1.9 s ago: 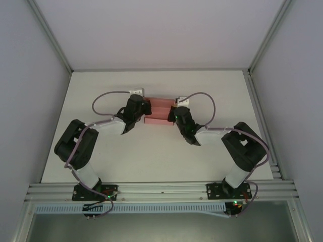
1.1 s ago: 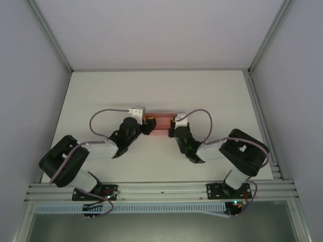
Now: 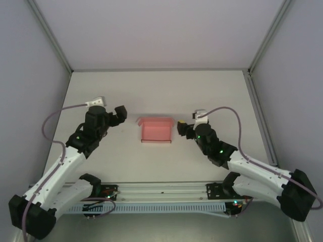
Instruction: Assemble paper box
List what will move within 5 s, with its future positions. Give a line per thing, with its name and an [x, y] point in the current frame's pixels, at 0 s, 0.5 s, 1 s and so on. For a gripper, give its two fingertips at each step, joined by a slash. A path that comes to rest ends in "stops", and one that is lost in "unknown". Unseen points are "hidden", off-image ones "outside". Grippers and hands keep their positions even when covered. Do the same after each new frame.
pink paper box: [156, 130] [158, 130] [159, 131] [159, 132] [159, 133] [159, 133] [159, 133] [160, 135] [160, 136] [157, 137] [154, 137]
robot's left gripper: [103, 112]/[121, 107] [122, 122]/[130, 120] [138, 121]/[143, 121] [137, 121]/[143, 121] [134, 129]/[140, 129] [118, 118]/[136, 116] [131, 112]/[147, 111] [138, 127]/[149, 127] [146, 128]/[150, 128] [145, 129]/[145, 128] [144, 129]/[144, 129]
robot's right gripper: [181, 119]/[196, 117] [185, 117]/[189, 117] [175, 124]/[177, 124] [172, 124]/[175, 124] [176, 133]/[178, 132] [183, 124]/[198, 122] [170, 116]/[187, 114] [170, 133]/[186, 132] [171, 130]/[187, 130] [172, 127]/[186, 131] [163, 129]/[173, 135]

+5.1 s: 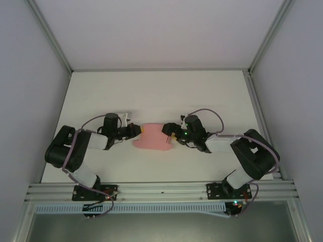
pink paper box: [154, 137] [155, 134] [174, 116] [176, 126] [175, 126] [171, 128] [166, 135] stops
robot's left gripper: [143, 129]/[143, 129] [139, 122]/[146, 120] [154, 113]/[165, 130] [161, 117]/[169, 136] [164, 122]/[166, 131] [158, 124]/[160, 132] [155, 133]/[156, 140] stops
robot's right gripper: [162, 129]/[171, 134] [163, 127]/[167, 129] [182, 110]/[185, 115] [182, 119]/[185, 126] [183, 118]/[186, 128] [208, 104]/[220, 110] [181, 124]/[190, 119] [176, 130]/[182, 126] [180, 127]/[180, 127] [179, 127]/[179, 127] [177, 127]/[177, 127]

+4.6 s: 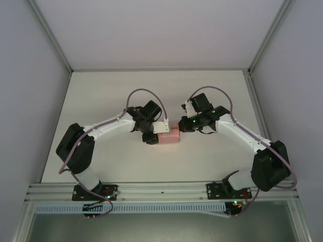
pink paper box: [166, 135] [166, 135] [166, 135] [167, 135] [166, 134] [165, 134] [165, 135] [164, 136] [163, 136] [163, 138] [163, 141]
robot's left gripper: [155, 132]/[156, 140] [155, 131]/[157, 139] [157, 130]/[158, 138] [155, 122]/[161, 138] [143, 122]/[151, 131] [148, 126]/[150, 128] [150, 128]/[150, 128] [149, 129]/[149, 129] [149, 130]/[149, 130] [150, 134]/[150, 134] [151, 136]/[151, 136]
robot's right gripper: [178, 127]/[178, 127] [178, 126]/[178, 126] [181, 128]/[181, 128] [181, 127]/[181, 127] [182, 126]/[182, 126] [181, 127]/[181, 127] [180, 128]/[180, 128] [178, 130]/[178, 130] [178, 130]/[178, 130] [179, 131]/[179, 131] [171, 135]/[184, 133]

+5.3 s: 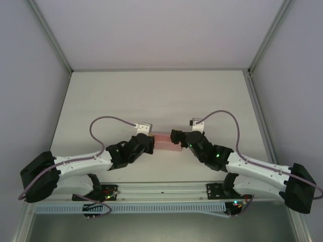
robot's left gripper: [152, 136]/[152, 136] [152, 137]/[153, 138] [140, 143]/[157, 149] [138, 135]/[153, 134] [145, 141]/[152, 142] [151, 140]/[153, 141] [155, 138]/[157, 139] [154, 133]/[160, 135] [129, 107]/[146, 107] [94, 108]/[111, 102] [94, 108]/[111, 102]
robot's right gripper: [174, 129]/[190, 129] [183, 133]/[194, 136] [181, 134]/[191, 137] [180, 134]/[191, 135] [179, 134]/[190, 133] [179, 134]/[186, 132] [181, 132]/[182, 132] [179, 134]/[186, 131] [167, 119]/[183, 110] [164, 147]/[168, 129] [169, 145]/[170, 134]

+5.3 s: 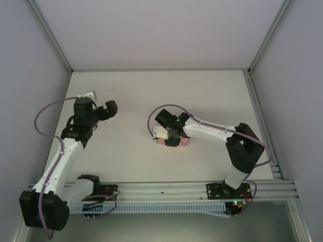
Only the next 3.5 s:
pink paper box: [173, 138] [173, 120] [169, 112] [169, 113] stops
robot's left gripper: [94, 108]/[112, 102] [95, 109]/[112, 103] [95, 109]/[112, 103] [94, 109]/[112, 103] [94, 109]/[112, 103] [93, 108]/[111, 104] [88, 117]/[106, 115] [86, 113]/[104, 111]
robot's right gripper: [169, 141]/[169, 135] [165, 117]/[165, 110] [165, 111]/[165, 105] [165, 119]/[166, 105] [164, 125]/[167, 106] [201, 95]/[222, 90] [213, 112]/[232, 112] [216, 112]/[234, 114]

